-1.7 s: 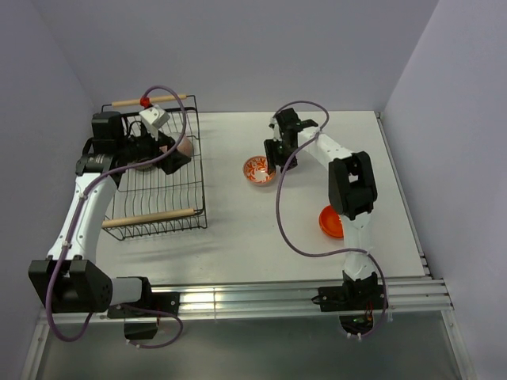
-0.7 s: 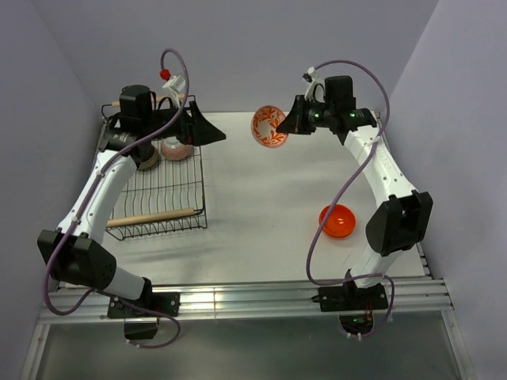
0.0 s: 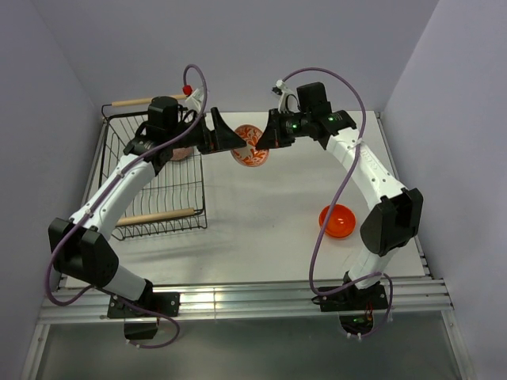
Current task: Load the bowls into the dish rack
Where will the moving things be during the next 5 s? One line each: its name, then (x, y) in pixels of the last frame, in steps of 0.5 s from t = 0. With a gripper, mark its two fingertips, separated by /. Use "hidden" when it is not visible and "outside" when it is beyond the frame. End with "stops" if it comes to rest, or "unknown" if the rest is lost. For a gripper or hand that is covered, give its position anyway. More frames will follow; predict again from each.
white bowl with orange pattern: (250, 146) (248, 146) (246, 148) (245, 150) (245, 151) (245, 151) (244, 153) (237, 153) (219, 149) (173, 133) (134, 144)
robot's left gripper: (232, 147)/(246, 143) (234, 150)/(247, 144) (235, 153)/(247, 145) (240, 157)/(250, 149) (241, 157)/(248, 149) (240, 157)/(245, 149) (239, 158)/(245, 151) (236, 162)/(242, 154) (224, 158)/(230, 150) (168, 140)/(176, 131) (121, 143)/(139, 142)
robot's right gripper: (257, 146)/(258, 146) (256, 146)/(257, 146) (253, 149)/(253, 149) (251, 150)/(251, 150) (251, 151)/(251, 151) (251, 151)/(251, 151) (248, 152)/(251, 151) (244, 154)/(253, 152) (242, 155)/(255, 152) (254, 147)/(268, 146) (255, 147)/(269, 146)

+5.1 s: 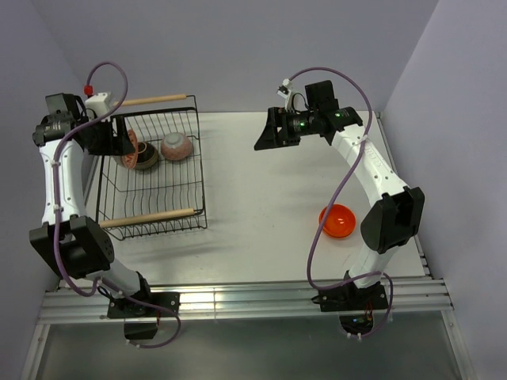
white bowl with orange pattern: (126, 150) (120, 165) (124, 172) (125, 174) (129, 176) (132, 178) (132, 178) (135, 180) (138, 180) (142, 179) (145, 179)
robot's left gripper: (115, 149)/(134, 150) (112, 161)/(133, 166) (119, 165)/(139, 173) (117, 168)/(136, 176) (121, 168)/(139, 178) (124, 171)/(142, 181) (125, 172)/(143, 181) (126, 174)/(147, 184) (128, 173)/(152, 185) (132, 172)/(155, 183) (137, 171)/(161, 182)
robot's right gripper: (255, 147)/(269, 146) (256, 149)/(271, 148) (259, 155)/(274, 154) (259, 157)/(275, 156) (261, 159)/(277, 158) stops

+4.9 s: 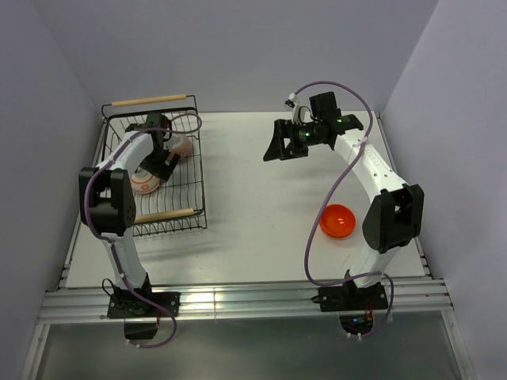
plain orange bowl: (337, 221) (337, 221) (337, 221) (337, 221) (337, 221) (337, 221) (337, 221) (337, 221) (336, 221) (332, 205) (326, 174)
robot's left gripper: (137, 172)/(161, 183) (139, 168)/(163, 178) (155, 127)/(180, 136) (170, 137)/(192, 145) (170, 139)/(192, 146) (171, 139)/(192, 146) (171, 140)/(193, 148) (172, 141)/(193, 148) (172, 141)/(193, 148) (174, 142)/(195, 149) (175, 137)/(195, 144)
robot's right gripper: (265, 158)/(280, 158) (273, 157)/(288, 157) (334, 181)/(345, 180) (355, 210)/(361, 209) (354, 214)/(359, 213) (354, 205)/(359, 203) (349, 217)/(355, 216) (349, 216)/(354, 215) (351, 217)/(352, 217) (347, 206)/(347, 206) (342, 176)/(342, 176)

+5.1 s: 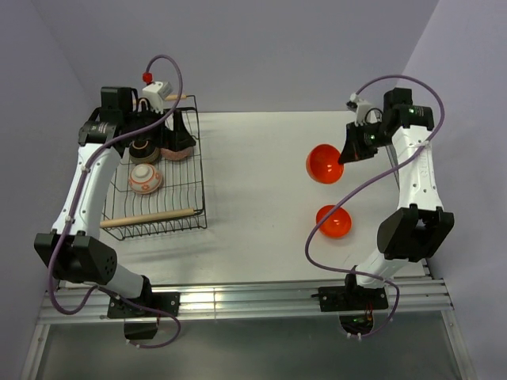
plain orange bowl: (325, 164) (267, 145) (252, 149) (248, 151) (244, 155) (243, 156) (221, 151) (160, 136) (124, 163) (120, 187) (121, 198)
robot's left gripper: (174, 135)/(195, 142) (187, 119)/(205, 127) (223, 140)/(237, 146) (231, 156)/(246, 158) (235, 159)/(248, 158) (236, 160)/(246, 159) (223, 159)/(234, 156) (153, 143)/(169, 138) (115, 167)/(136, 165) (112, 188)/(133, 189) (113, 198)/(134, 201)
robot's right gripper: (339, 161)/(339, 161) (282, 140)/(282, 140) (266, 146)/(266, 146) (261, 148)/(261, 148) (257, 151)/(257, 151) (254, 151)/(259, 149) (250, 151)/(262, 145) (258, 143)/(275, 138) (261, 147)/(278, 143) (263, 151)/(281, 147) (265, 153)/(283, 149)

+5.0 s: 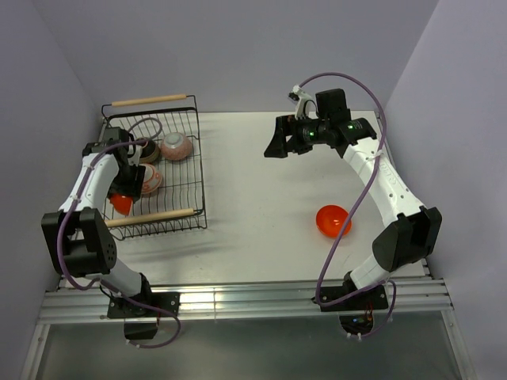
plain orange bowl: (121, 199) (124, 200) (125, 196) (133, 173) (156, 159) (166, 157) (171, 161) (172, 165) stops
robot's left gripper: (113, 199)/(134, 201) (116, 200)/(136, 203) (116, 200)/(137, 203) (124, 171)/(145, 176) (151, 156)/(162, 173) (164, 145)/(167, 164) (168, 146)/(171, 165) (169, 153)/(171, 171) (170, 154)/(171, 172) (170, 154)/(171, 172) (169, 154)/(170, 179)

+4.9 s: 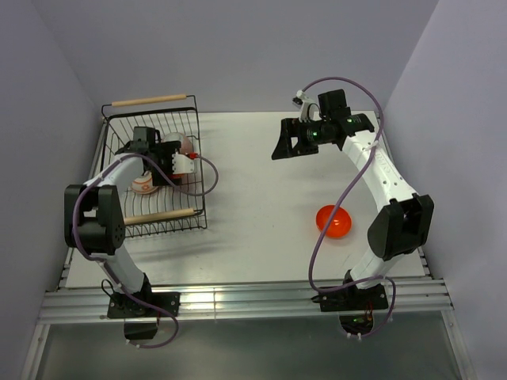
robot's left gripper: (169, 154)/(170, 179) (170, 155)/(170, 179) (170, 156)/(171, 180) (170, 159)/(173, 183) (170, 160)/(174, 185) (171, 159)/(175, 185) (170, 158)/(175, 184) (172, 159)/(175, 186) (159, 116)/(174, 140) (166, 128)/(181, 148) (169, 136)/(184, 153)
robot's right gripper: (273, 157)/(290, 155) (273, 157)/(291, 155) (273, 157)/(291, 155) (273, 157)/(291, 155) (273, 157)/(291, 155) (274, 157)/(291, 155) (274, 157)/(291, 155) (274, 158)/(291, 155) (305, 168)/(321, 165) (343, 210)/(358, 206) (345, 220)/(348, 219)

